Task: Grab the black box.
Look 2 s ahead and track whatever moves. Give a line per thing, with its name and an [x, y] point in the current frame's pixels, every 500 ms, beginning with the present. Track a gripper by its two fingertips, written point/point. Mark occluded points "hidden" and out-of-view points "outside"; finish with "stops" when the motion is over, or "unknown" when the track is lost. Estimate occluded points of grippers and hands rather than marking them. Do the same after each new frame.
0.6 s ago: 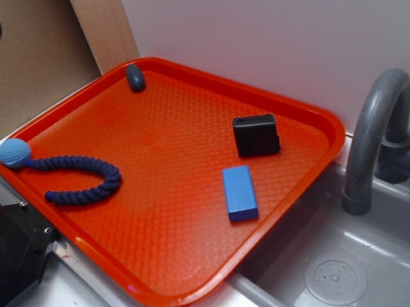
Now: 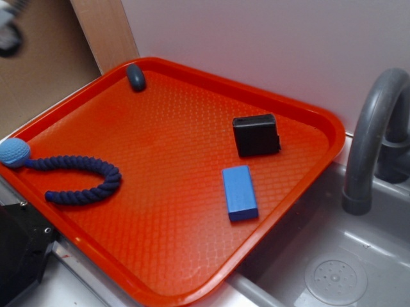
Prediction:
black box: [256, 136] [254, 133] [242, 121] [231, 110] [219, 98]
robot's right gripper: [9, 37]/[32, 55] [173, 72]/[192, 104] [244, 107]/[259, 138] [264, 128]/[275, 151] [224, 98]/[234, 116]

